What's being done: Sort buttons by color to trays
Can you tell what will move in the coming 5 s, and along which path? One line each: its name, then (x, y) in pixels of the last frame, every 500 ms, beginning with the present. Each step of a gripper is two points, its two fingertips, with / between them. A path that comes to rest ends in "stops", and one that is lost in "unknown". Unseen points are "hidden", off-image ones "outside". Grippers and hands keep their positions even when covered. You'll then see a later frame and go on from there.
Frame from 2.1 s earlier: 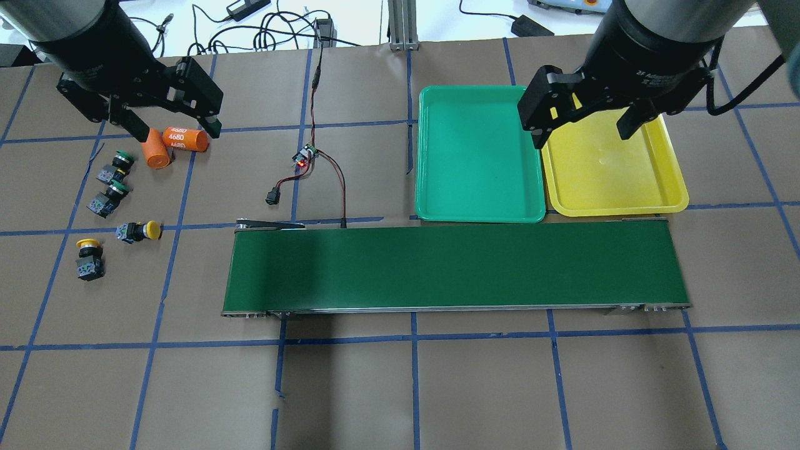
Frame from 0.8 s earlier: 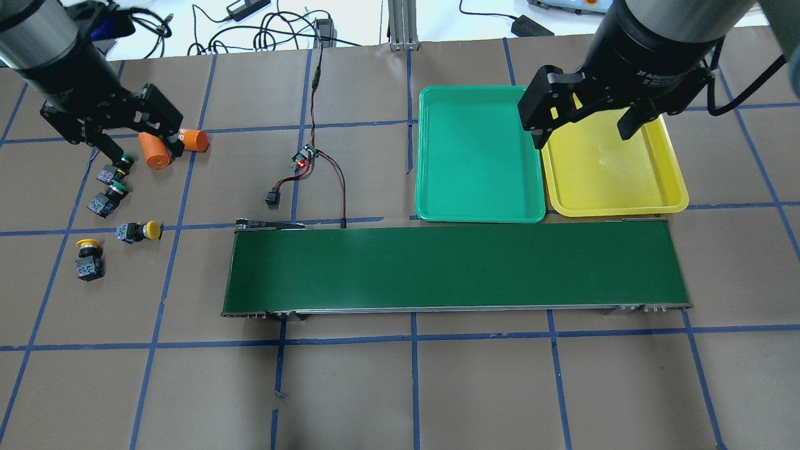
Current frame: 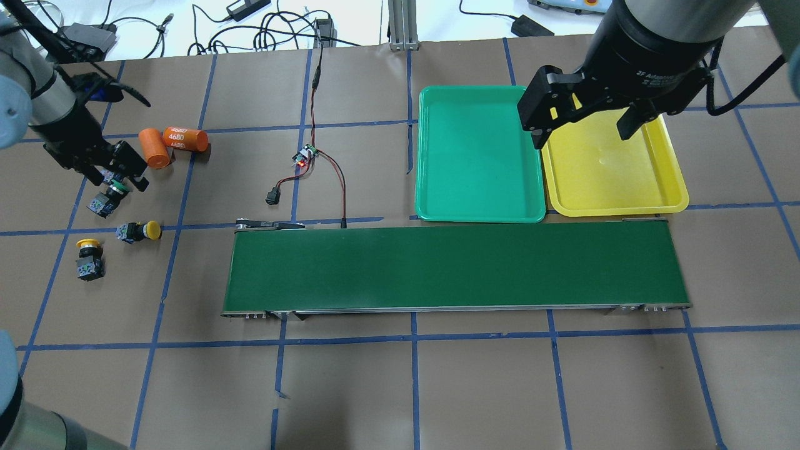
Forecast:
robot's left gripper: (102, 196)/(142, 201) (112, 215)/(151, 220) (120, 230)/(160, 231) (118, 230)/(158, 231) (119, 234)/(159, 234) (115, 228)/(155, 227) (117, 230)/(156, 231) (111, 226)/(148, 231) (110, 230)/(143, 240) (116, 235)/(145, 250) (119, 238)/(144, 255)

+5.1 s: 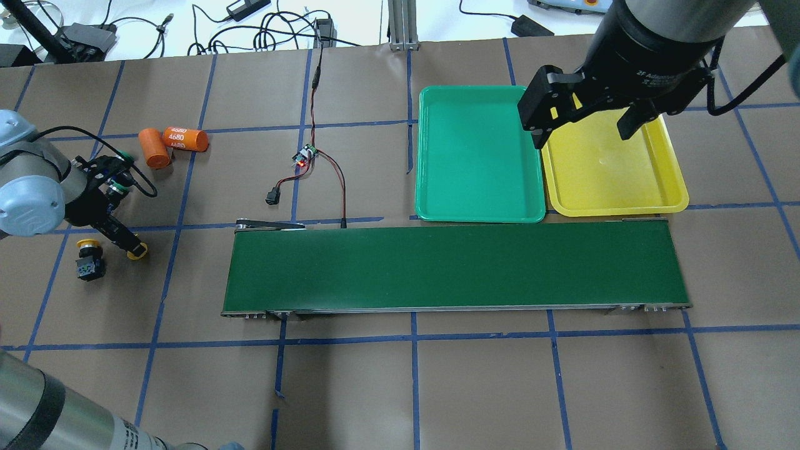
yellow push button: (129, 243) (124, 236) (155, 227) (257, 241) (269, 246) (278, 251) (284, 251) (295, 251) (303, 251) (311, 251) (318, 251)
robot's left gripper: (118, 238)/(143, 255) (114, 235)/(141, 244) (170, 229)/(205, 227) (242, 246)/(281, 243) (254, 257)/(293, 251) (238, 239)/(284, 230) (164, 213)/(209, 208) (79, 236)/(122, 230) (66, 248)/(106, 245) (70, 265)/(104, 263) (98, 264)/(116, 262)

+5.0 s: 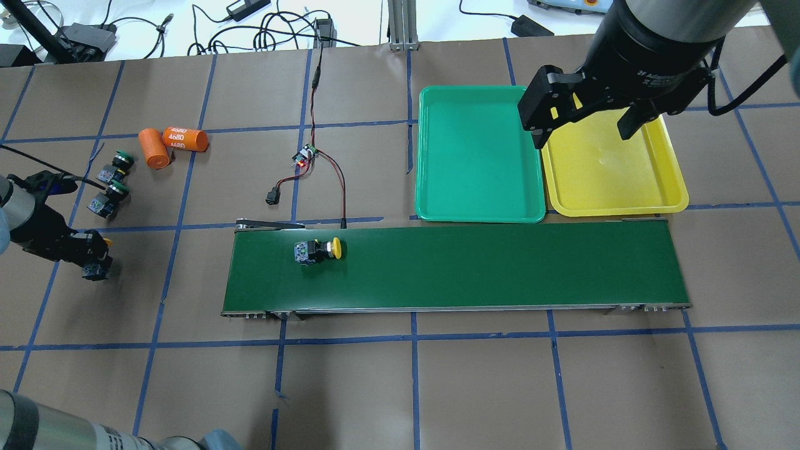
yellow push button: (318, 251) (325, 251) (334, 250) (343, 250) (352, 250) (364, 250) (374, 250) (384, 250) (393, 249) (403, 249) (412, 249)
yellow push button: (98, 259) (167, 234) (250, 239) (263, 246) (277, 252) (288, 252) (297, 252) (307, 252) (317, 252) (327, 252) (336, 251)
orange cylinder marked 4680: (186, 139) (186, 139) (186, 139) hidden hidden (186, 139) (186, 139) (186, 139) (186, 143) (196, 165) (220, 203)
robot's left gripper: (94, 267)/(113, 265) (174, 234)/(195, 232) (245, 249)/(266, 247) (252, 258)/(285, 254) (222, 185)/(268, 180) (176, 129)/(214, 132) (160, 121)/(194, 129) (171, 126)/(203, 134) (176, 136)/(206, 143) (179, 146)/(211, 148) (205, 193)/(246, 192)

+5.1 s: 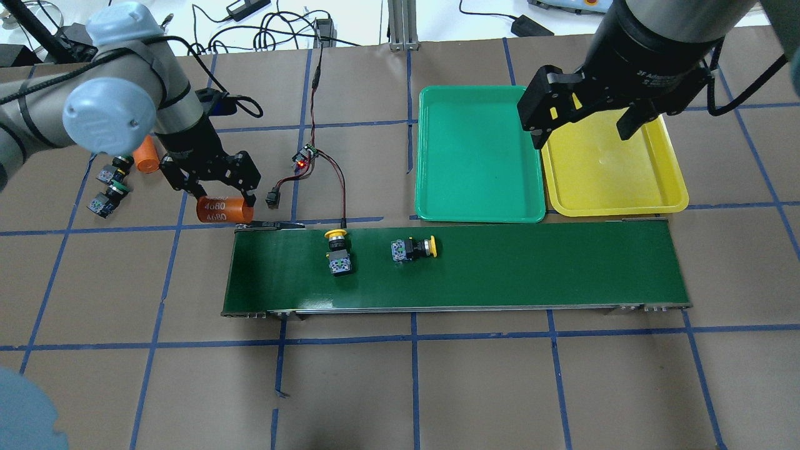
yellow push button: (414, 249) (423, 249) (433, 249) (444, 248) (454, 248) (464, 248) (473, 248) (483, 248) (493, 248) (502, 247) (513, 246)
yellow push button: (338, 251) (346, 251) (356, 251) (367, 251) (376, 251) (386, 251) (396, 251) (406, 251) (415, 251) (425, 250) (436, 250)
orange cylinder marked 4680: (225, 210) (265, 244) (271, 242) (289, 246) (322, 266) (329, 264) (333, 259) (337, 253) (351, 258) (369, 264) (389, 271)
robot's left gripper: (212, 207)/(253, 206) (252, 242)/(295, 241) (242, 237)/(288, 236) (186, 172)/(230, 172) (150, 142)/(190, 147) (127, 103)/(155, 119) (129, 98)/(146, 121) (138, 116)/(150, 140) (136, 138)/(148, 159) (142, 150)/(154, 170) (138, 147)/(152, 167)
robot's right gripper: (538, 141)/(616, 134) (538, 141)/(616, 134) (539, 141)/(616, 134) (539, 140)/(617, 133) (539, 140)/(616, 133) (539, 141)/(617, 134) (538, 141)/(616, 134) (539, 141)/(617, 133) (544, 136)/(621, 129) (542, 141)/(618, 135) (530, 167)/(600, 161)

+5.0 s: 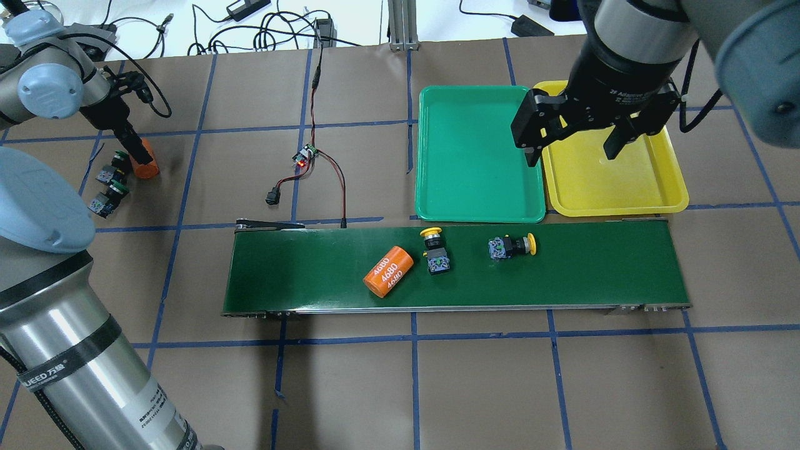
yellow push button: (512, 246) (522, 246) (536, 246) (545, 246) (553, 246) (562, 245) (571, 245) (580, 237) (600, 195) (616, 163) (615, 171)
yellow push button: (435, 250) (445, 250) (457, 250) (467, 250) (476, 250) (485, 250) (496, 249) (506, 249) (517, 249) (527, 249) (536, 249)
orange cylinder marked 4680: (389, 271) (389, 264) (395, 259) (410, 262) (420, 262) (429, 262) (440, 262) (450, 262) (460, 262) (470, 262) (479, 261)
plain orange cylinder: (145, 157) (149, 155) (151, 155) (154, 154) (167, 152) (180, 150) (219, 172) (263, 237) (288, 254) (311, 270) (323, 273)
robot's left gripper: (139, 148)/(152, 168) (135, 146)/(150, 165) (138, 152)/(155, 169) (138, 156)/(162, 167) (149, 162)/(169, 165) (169, 158)/(187, 159) (205, 173)/(223, 180) (253, 239)/(265, 254) (277, 249)/(290, 274) (239, 218)/(267, 250) (153, 209)/(191, 221)
robot's right gripper: (531, 164)/(601, 159) (523, 211)/(588, 205) (521, 241)/(569, 216) (536, 254)/(560, 211) (570, 263)/(572, 214) (578, 262)/(569, 214) (577, 262)/(569, 217) (578, 251)/(574, 230) (589, 225)/(585, 204) (616, 170)/(615, 152) (622, 175)/(626, 136)

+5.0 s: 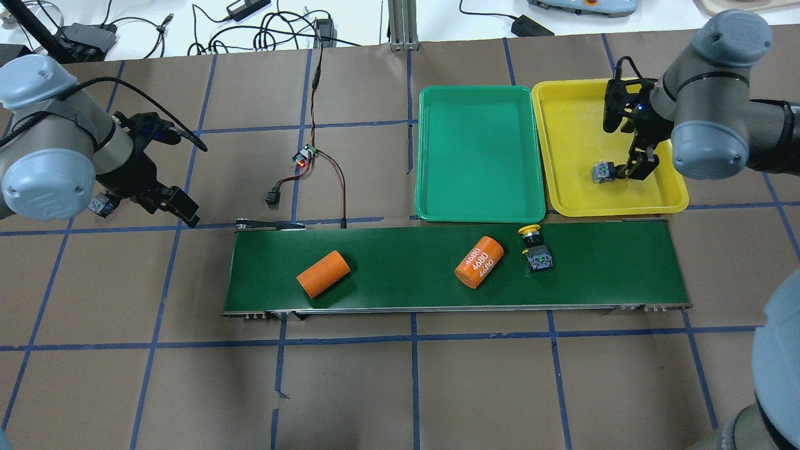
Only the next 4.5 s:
yellow push button: (535, 249) (544, 248) (553, 248) (564, 248) (576, 248) (584, 246) (589, 245) (604, 224) (627, 191) (649, 159)
orange cylinder marked 4680: (479, 261) (488, 261) (496, 261) (508, 261) (519, 260) (530, 260) (538, 260) (545, 259) (554, 257) (563, 255)
plain orange cylinder: (322, 274) (329, 270) (339, 270) (349, 270) (360, 270) (371, 270) (379, 270) (387, 270) (398, 269) (409, 269)
green push button: (109, 199) (109, 199) (109, 199) (109, 199) (110, 200) (127, 206) (150, 212) (185, 224) (233, 242) (281, 260)
robot's left gripper: (159, 212)/(196, 224) (110, 186)/(147, 195) (96, 193)/(130, 201) (91, 192)/(126, 200) (100, 200)/(132, 208) (114, 206)/(128, 210) (162, 218)/(173, 227) (240, 242)/(247, 257) (277, 252)/(287, 273) (214, 210)/(244, 237)
robot's right gripper: (622, 173)/(625, 135) (614, 198)/(642, 169) (600, 244)/(645, 229) (574, 256)/(623, 250) (563, 252)/(611, 246) (570, 256)/(610, 250) (580, 252)/(600, 248) (599, 200)/(619, 196) (623, 162)/(642, 156) (648, 161)/(666, 155)

